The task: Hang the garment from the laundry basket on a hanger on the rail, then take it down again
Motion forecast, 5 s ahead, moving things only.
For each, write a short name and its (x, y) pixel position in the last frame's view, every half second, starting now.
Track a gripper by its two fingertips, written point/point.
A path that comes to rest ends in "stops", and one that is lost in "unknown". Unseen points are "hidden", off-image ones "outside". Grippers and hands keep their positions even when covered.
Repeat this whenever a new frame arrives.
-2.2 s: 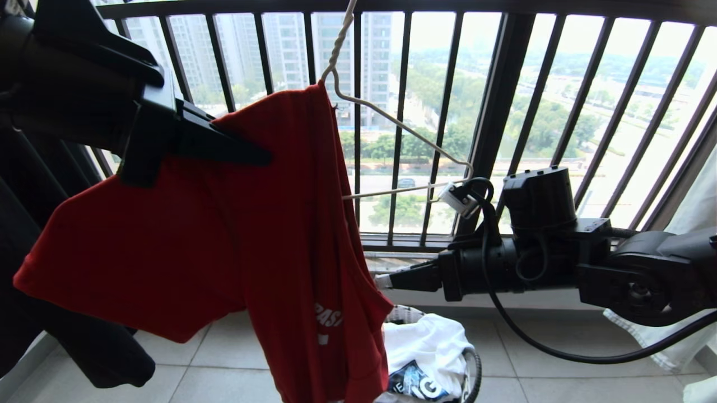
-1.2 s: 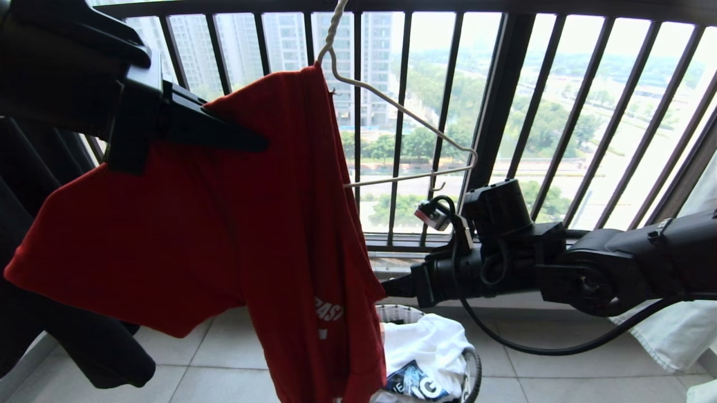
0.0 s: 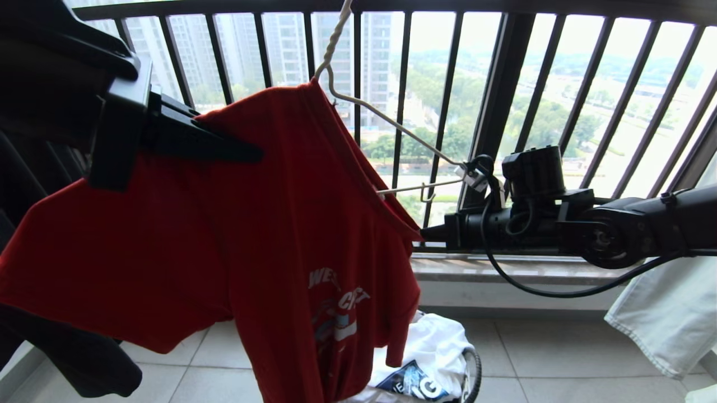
red printed T-shirt: (244, 244) (249, 255) (257, 265) (261, 266) (257, 253) (253, 251) (254, 254) (257, 254) (267, 261) (292, 270) (319, 273)
white wire hanger: (305, 135) (307, 151) (310, 162) (314, 164) (316, 150) (316, 147) (314, 152) (313, 154) (320, 165) (333, 180) (347, 189)
robot's left gripper: (258, 146)/(260, 150) (258, 163)/(260, 167) (260, 176)/(262, 181) (266, 167)/(269, 172) (267, 155)/(270, 160) (267, 149)/(270, 154) (265, 152)/(268, 157) (261, 150)/(264, 155) (268, 164)/(270, 168) (288, 176)/(291, 180) (308, 183)/(311, 187)
robot's right gripper: (415, 235)/(415, 235) (424, 225)/(425, 225) (435, 214)/(435, 215) (441, 212)/(442, 212) (437, 218)/(438, 218) (426, 230)/(426, 230) (433, 240)/(433, 240) (448, 228)/(448, 228) (461, 212)/(462, 212) (470, 199)/(471, 199) (474, 172)/(475, 172)

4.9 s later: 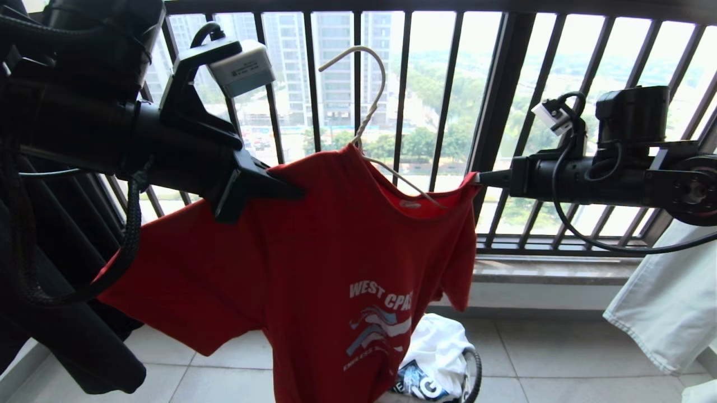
red printed T-shirt: (314, 273) (335, 272) (362, 262) (398, 244) (414, 226) (417, 224) (420, 231) (416, 238) (408, 233) (406, 229) (405, 224)
white wire hanger: (345, 188) (352, 190) (366, 185) (384, 167) (383, 158) (387, 168) (398, 169) (401, 168) (399, 156) (397, 151) (394, 146)
robot's left gripper: (302, 186)/(305, 190) (313, 188)/(316, 192) (325, 180)/(328, 183) (356, 181)/(360, 183) (361, 179)/(365, 180) (373, 189)/(377, 190) (386, 187)/(390, 188) (393, 188)/(397, 190) (392, 179)/(397, 180) (391, 175)/(396, 177) (390, 170)/(394, 171)
robot's right gripper: (472, 178)/(472, 178) (478, 153)/(478, 154) (483, 122)/(484, 123) (485, 81)/(486, 82) (464, 59)/(465, 59) (437, 48)/(438, 49) (440, 89)/(442, 89) (418, 125)/(420, 125) (403, 138)/(405, 137) (416, 128)/(422, 125) (384, 138)/(446, 110)

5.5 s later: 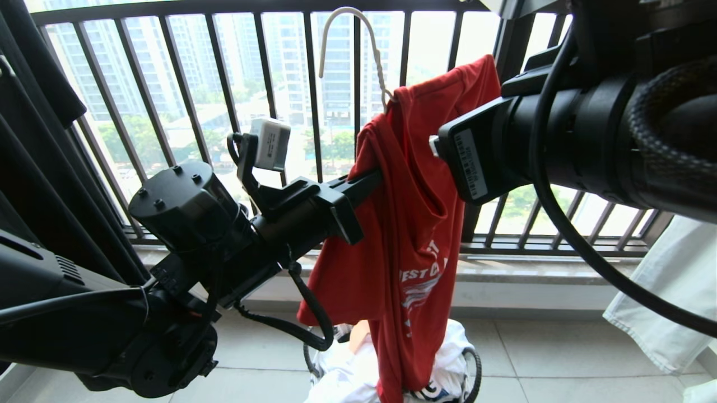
red printed T-shirt: (403, 221) (403, 223) (400, 246) (393, 267) (387, 300) (384, 313) (383, 317) (383, 315) (382, 312) (375, 309) (381, 321)
white wire hanger: (392, 141) (389, 145) (393, 164) (386, 189) (379, 227) (370, 239) (361, 239) (354, 231) (346, 223) (342, 222) (350, 237)
robot's left gripper: (382, 165)/(387, 166) (379, 170)/(383, 171) (377, 191)/(380, 193) (361, 213)/(363, 215) (343, 254)/(342, 257) (320, 273)/(317, 277) (314, 273)/(311, 277) (304, 269)/(300, 274) (295, 260)/(290, 265) (283, 240)/(279, 244) (281, 226)/(278, 230)
robot's right gripper: (437, 143)/(493, 116) (529, 127)/(531, 126) (583, 122)/(585, 121) (573, 146)/(574, 144) (553, 157)/(554, 155) (550, 253)/(551, 196) (520, 271)/(518, 177) (459, 284)/(455, 177) (426, 302)/(423, 189) (416, 299)/(414, 203) (410, 260)/(410, 254)

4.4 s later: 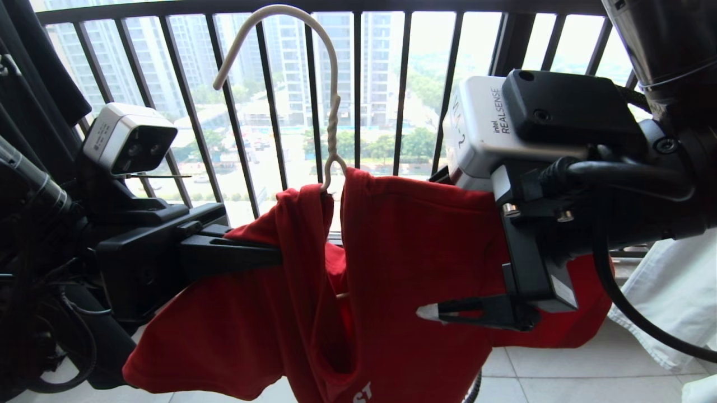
red printed T-shirt: (374, 307) (380, 319) (387, 316) (408, 317) (419, 318) (424, 318) (424, 304) (420, 284) (420, 260) (427, 245) (431, 243)
white wire hanger: (341, 219) (348, 234) (352, 231) (350, 235) (355, 229) (363, 218) (375, 194) (390, 163) (407, 137) (422, 124) (430, 121)
robot's left gripper: (286, 245)/(282, 250) (280, 231)/(277, 234) (285, 199)/(282, 202) (293, 193)/(283, 201) (286, 182)/(269, 202) (274, 175)/(255, 196) (242, 147)/(235, 149) (198, 111)/(197, 111) (142, 77)/(141, 76) (133, 65)/(132, 64) (131, 37)/(131, 34)
robot's right gripper: (418, 308)/(415, 195) (413, 274)/(412, 235) (405, 267)/(405, 259) (404, 268)/(404, 260) (407, 264)/(407, 257) (428, 240)/(428, 234) (428, 210)/(429, 205) (438, 185)/(440, 181) (448, 164)/(450, 161) (459, 154)/(462, 151) (465, 152)/(467, 149)

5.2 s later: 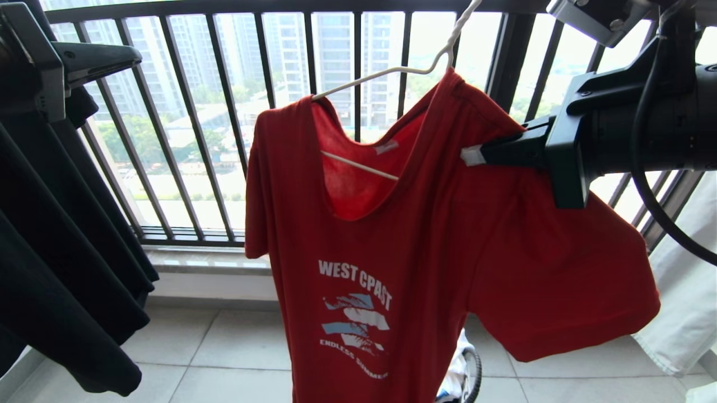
red printed T-shirt: (431, 243) (439, 241) (457, 257) (473, 272) (502, 305) (518, 325) (522, 333) (526, 335) (533, 331) (536, 327) (537, 322)
white wire hanger: (431, 120) (440, 117) (455, 140) (478, 156) (506, 191) (520, 213) (526, 223) (533, 226) (541, 222) (548, 217) (554, 210)
robot's left gripper: (142, 62)/(143, 60) (157, 107)/(159, 106) (165, 138)/(167, 138) (176, 158)/(178, 158) (162, 197)/(164, 197) (146, 190)/(148, 190) (141, 185)/(143, 185) stops
robot's right gripper: (467, 151)/(469, 148) (475, 147)/(477, 145) (488, 169)/(490, 166) (511, 185)/(513, 183) (539, 222)/(541, 219) (550, 246)/(552, 243) (555, 258)/(558, 255) (561, 262)/(563, 259) (566, 260)/(568, 257) (570, 258)/(573, 255) (574, 253)/(576, 250)

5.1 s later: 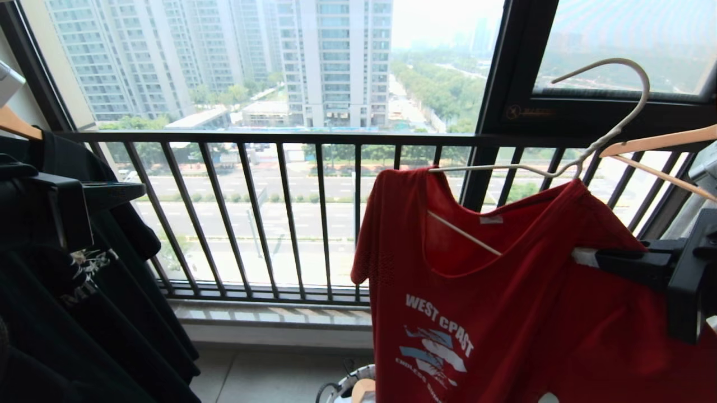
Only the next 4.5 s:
red printed T-shirt: (538, 320) (547, 308) (555, 290) (570, 264) (581, 240) (577, 239) (576, 234) (590, 228) (597, 223) (581, 221)
white wire hanger: (556, 208) (580, 197) (610, 179) (634, 151) (644, 125) (642, 124) (651, 119) (673, 113) (669, 108) (645, 105)
robot's left gripper: (144, 186)/(146, 186) (146, 187)/(148, 187) (145, 187)/(148, 187) (141, 185)/(144, 186) (138, 184)/(140, 184) (137, 184)/(140, 184) (135, 184)/(137, 184) (131, 182)/(133, 182) (125, 179)/(127, 179) (119, 172)/(121, 172)
robot's right gripper: (577, 250)/(579, 247) (593, 242)/(596, 239) (621, 226)/(625, 224) (637, 196)/(641, 195) (638, 175)/(643, 174) (642, 170)/(646, 168) (639, 167)/(643, 166) (668, 164)/(673, 162) (664, 153)/(669, 152) (640, 141)/(645, 139)

